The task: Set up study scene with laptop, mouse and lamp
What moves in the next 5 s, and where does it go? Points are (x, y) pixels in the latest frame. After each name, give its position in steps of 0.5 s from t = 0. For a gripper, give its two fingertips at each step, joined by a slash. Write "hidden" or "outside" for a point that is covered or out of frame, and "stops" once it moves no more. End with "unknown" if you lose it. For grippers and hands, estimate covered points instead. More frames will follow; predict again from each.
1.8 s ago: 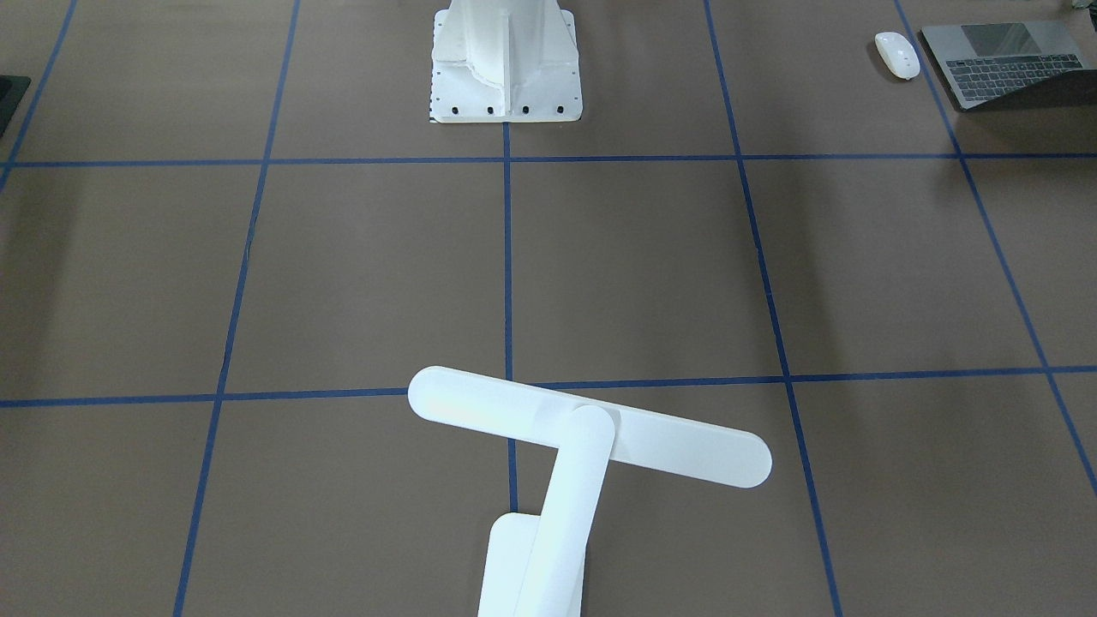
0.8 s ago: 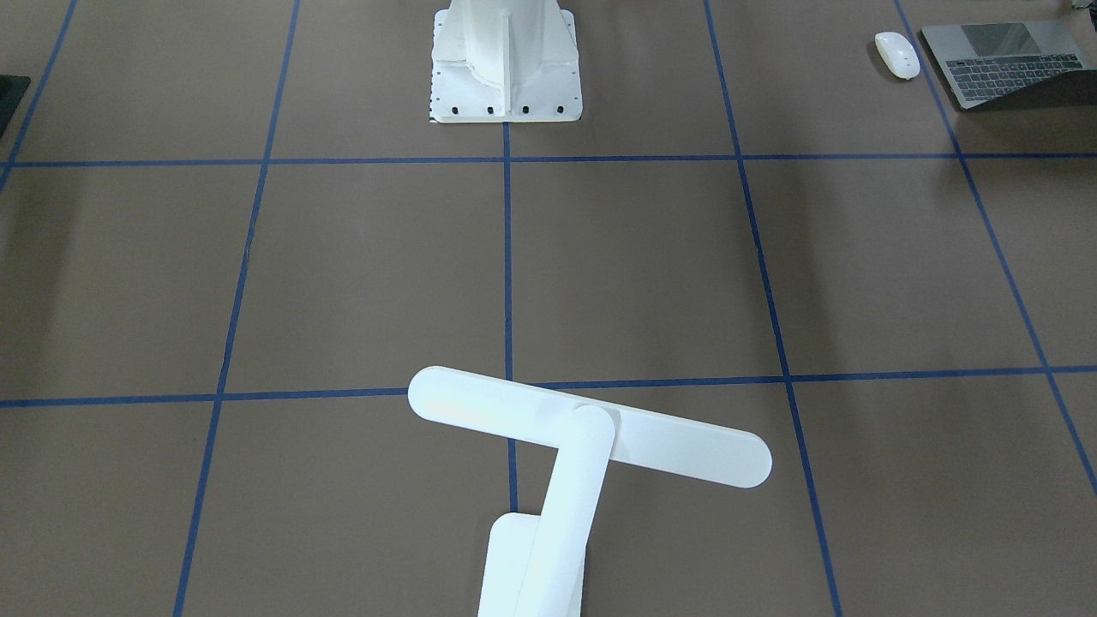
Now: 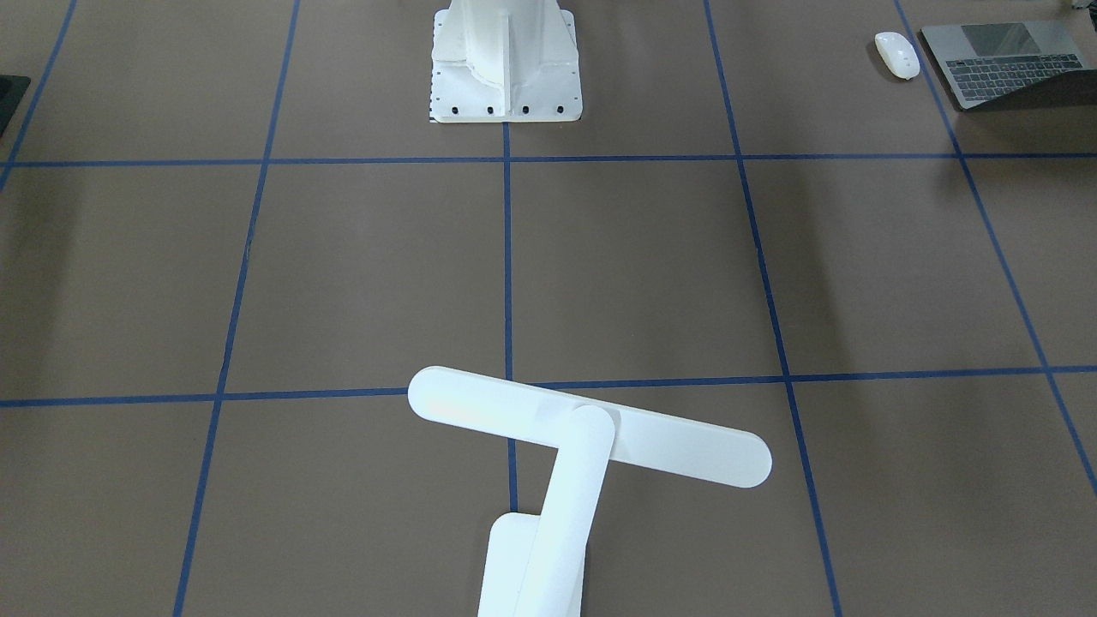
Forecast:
grey laptop: (1013, 67) (1013, 67) (1013, 67) (1013, 67) (1013, 67) (1013, 67) (1013, 67) (1017, 71) (1022, 76) (1027, 81) (1043, 89)

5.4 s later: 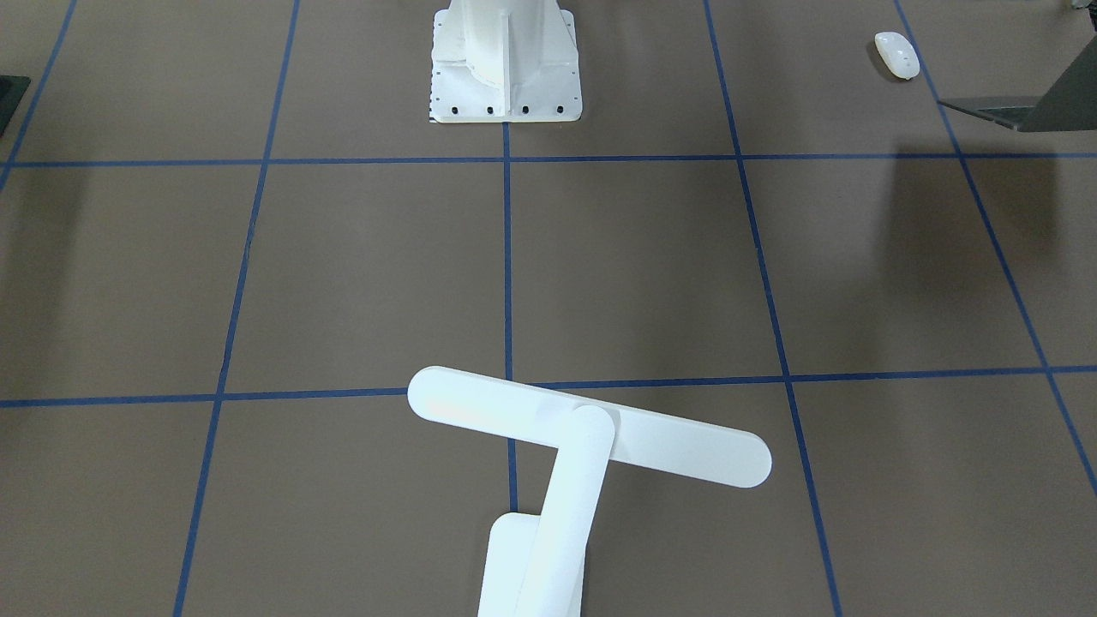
grey laptop: (1056, 96) (1005, 128) (951, 156) (856, 159) (772, 163) (727, 180) (694, 199) (679, 213) (664, 226) (660, 243) (656, 259)
robot's left gripper: outside outside (1056, 106)/(1058, 110) (881, 115)/(881, 120) (797, 136)/(797, 141) (754, 152)/(755, 156) (721, 178)/(721, 182) (699, 195)/(700, 200) (689, 211)/(689, 215) (683, 245)/(684, 250) (686, 281)/(686, 286)

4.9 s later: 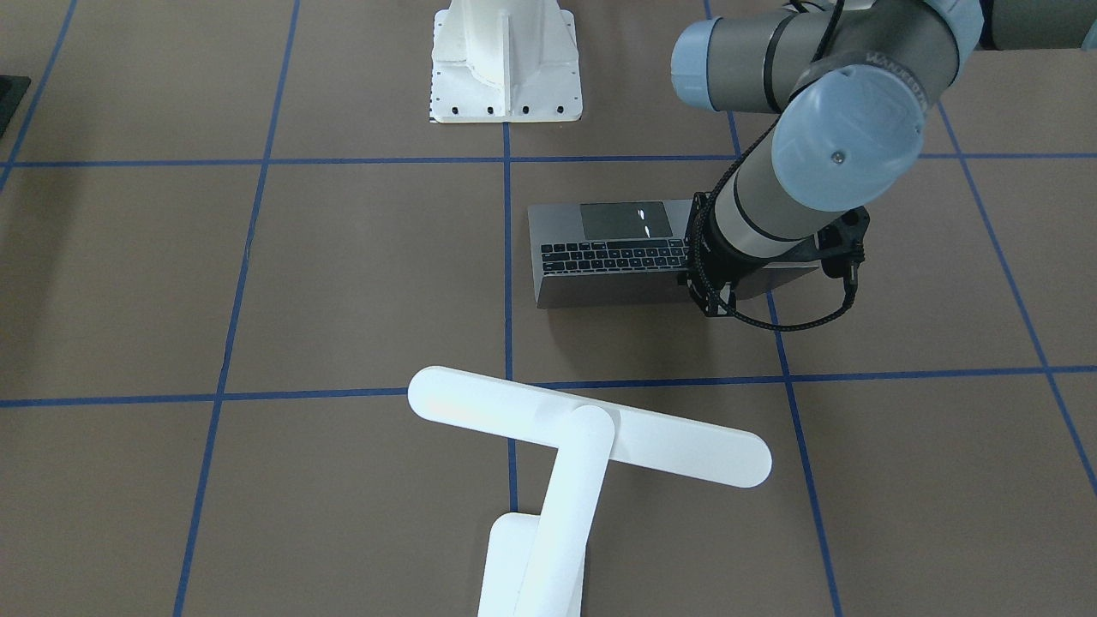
grey laptop: (656, 255) (652, 270) (649, 283) (647, 294) (646, 304) (646, 309) stops
robot's left gripper: (686, 275)/(686, 279) (684, 302)/(684, 306) (686, 325)/(686, 329) (686, 341)/(687, 346) (687, 347)/(688, 351) (696, 335)/(700, 377) (724, 318)/(736, 394) (806, 280)/(819, 355) (874, 269)/(861, 332) (914, 246)/(879, 295) (929, 227)/(886, 268)

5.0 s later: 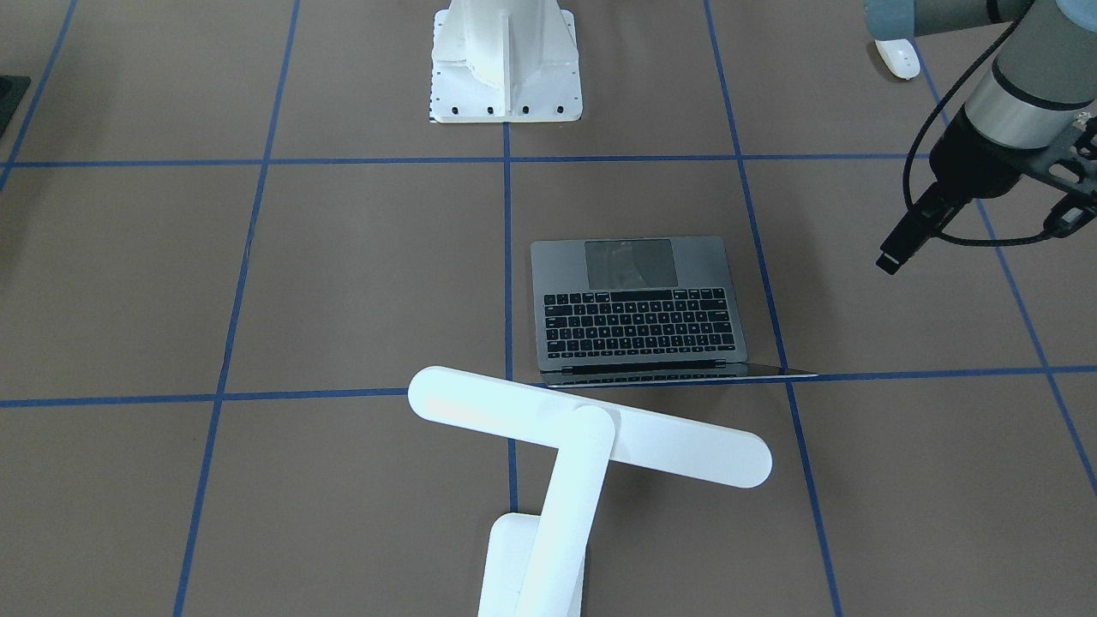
black mouse pad: (9, 101) (9, 101) (9, 101) (9, 101) (9, 100) (10, 97) (10, 95) (10, 93) (10, 97) (9, 128) (7, 164)

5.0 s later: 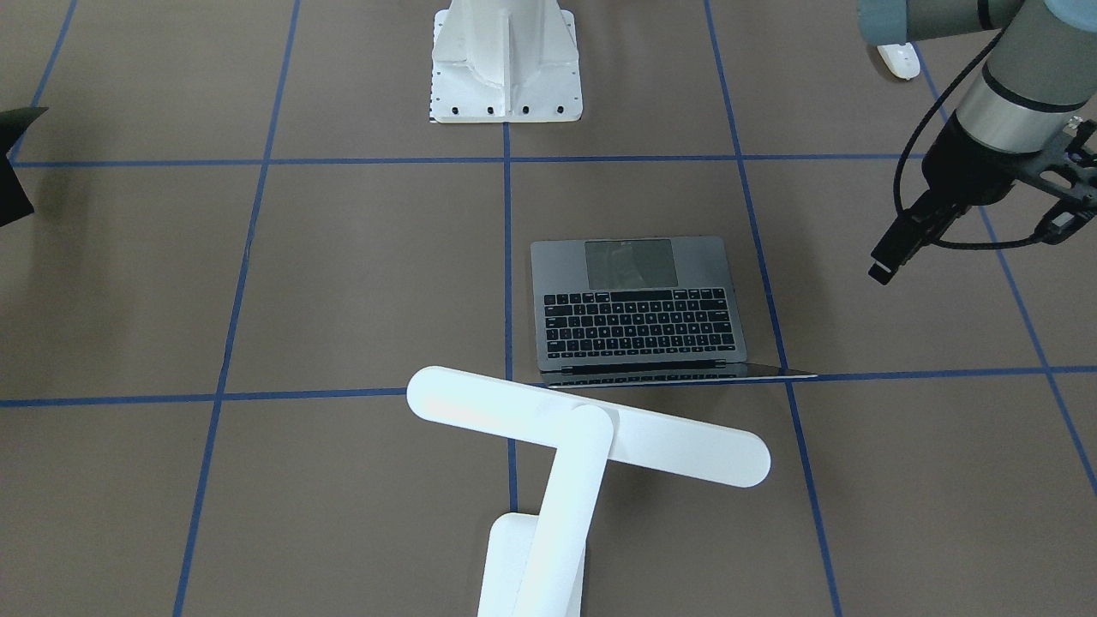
black mouse pad: (7, 166) (75, 196) (159, 217) (270, 225) (334, 254) (392, 281) (404, 291) (416, 301) (421, 301) stops
robot's left gripper: (925, 240)/(878, 277) (927, 242)/(879, 279) (949, 247)/(894, 279) (1016, 255)/(952, 280) (1042, 270)/(979, 294) stops
robot's right gripper: outside (28, 177)/(27, 178) (176, 181)/(175, 181) (277, 211)/(277, 211) (363, 252)/(363, 252) (406, 280)/(406, 280) (430, 307)/(430, 307) (443, 325)/(443, 325) (453, 324)/(452, 324) (464, 319)/(464, 319) (468, 318)/(468, 318)

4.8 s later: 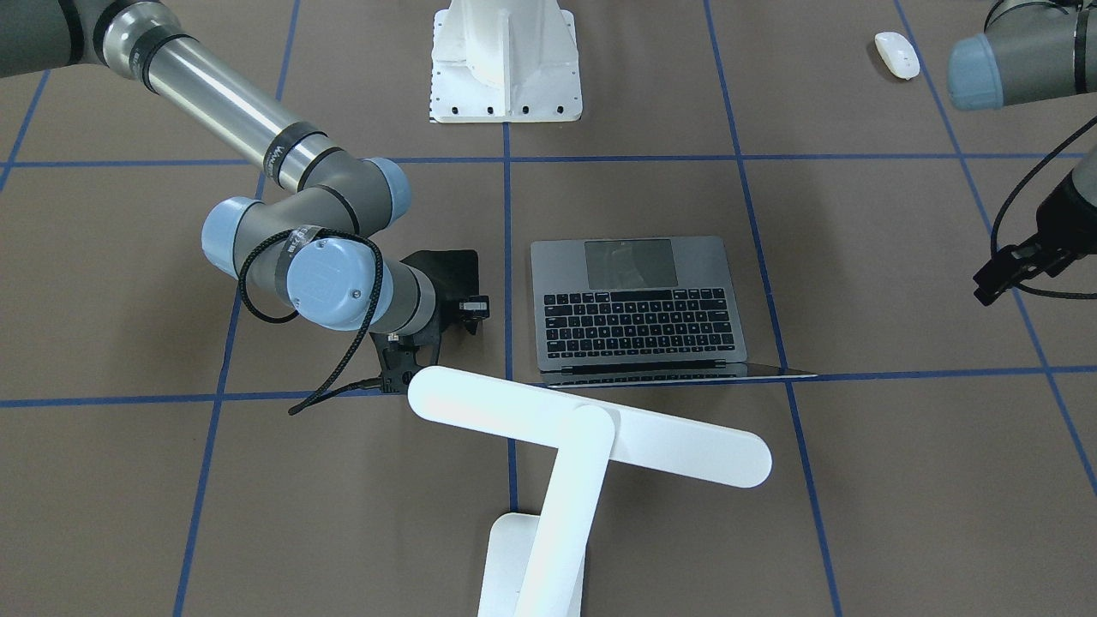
robot's left gripper: (1045, 273)/(983, 298) (1045, 273)/(983, 298) (1045, 274)/(982, 299) (1045, 274)/(982, 299) (1045, 274)/(983, 300) (1044, 275)/(982, 301) (1045, 276)/(983, 302) (1051, 267)/(988, 290) (1072, 226)/(1012, 242) (1076, 168)/(1027, 185) (1065, 127)/(1021, 144)
robot's right gripper: (467, 317)/(466, 317) (469, 320)/(469, 320) (467, 322)/(467, 322) (464, 322)/(464, 322) (476, 329)/(446, 330) (496, 341)/(438, 348) (500, 368)/(439, 376) (415, 414)/(350, 420) (262, 423)/(191, 430) (121, 390)/(40, 404) (81, 341)/(4, 356)

